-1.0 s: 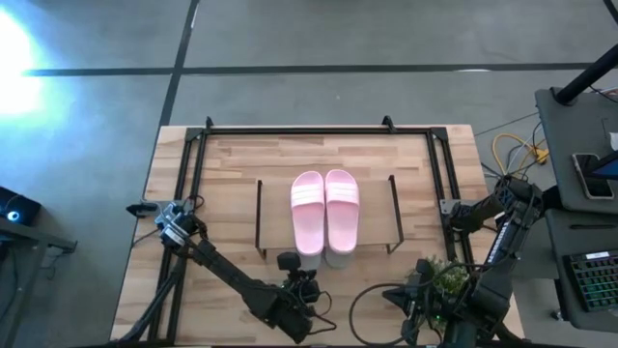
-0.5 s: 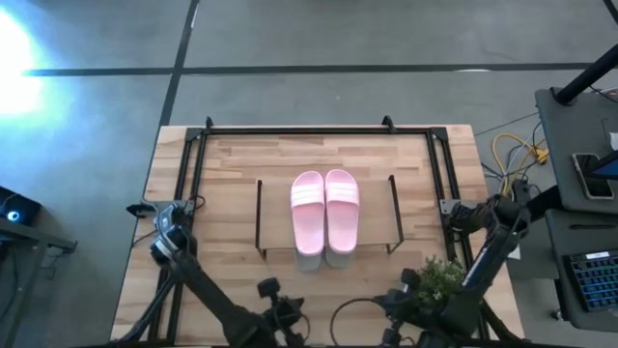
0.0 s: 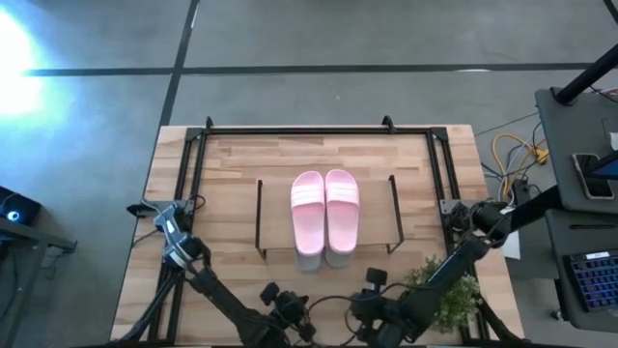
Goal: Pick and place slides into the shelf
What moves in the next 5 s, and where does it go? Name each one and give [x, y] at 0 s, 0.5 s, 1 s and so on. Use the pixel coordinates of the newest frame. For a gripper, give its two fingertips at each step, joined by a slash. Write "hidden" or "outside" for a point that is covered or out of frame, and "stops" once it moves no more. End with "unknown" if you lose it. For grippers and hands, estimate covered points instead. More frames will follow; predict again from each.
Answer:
robot's left gripper: [308, 298]/[308, 298] [315, 282]/[315, 282] [314, 273]/[314, 273] [314, 270]/[314, 270] [313, 309]/[313, 309] [329, 345]/[329, 345] [288, 257]/[288, 257] [266, 199]/[266, 199] [255, 192]/[255, 192] [238, 182]/[238, 182] [239, 203]/[239, 203]
robot's right gripper: [351, 300]/[351, 300] [350, 298]/[350, 298] [350, 298]/[350, 298] [350, 298]/[350, 298] [345, 311]/[345, 311] [340, 333]/[340, 333] [360, 255]/[360, 254] [377, 192]/[376, 192] [410, 177]/[410, 177] [442, 172]/[442, 172] [431, 191]/[431, 190]

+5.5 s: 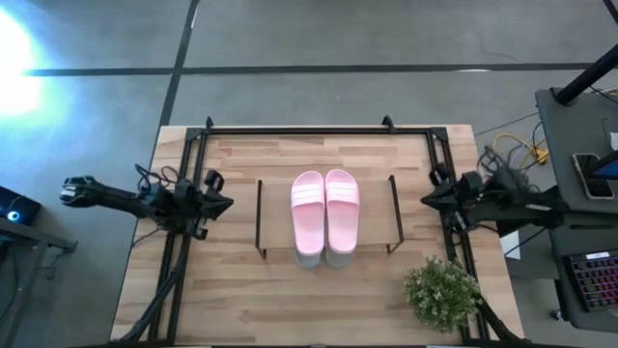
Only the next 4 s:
robot's right gripper: [421, 201]/[421, 201] [408, 208]/[407, 208] [402, 202]/[402, 201] [401, 201]/[401, 201] [395, 204]/[395, 204] stops

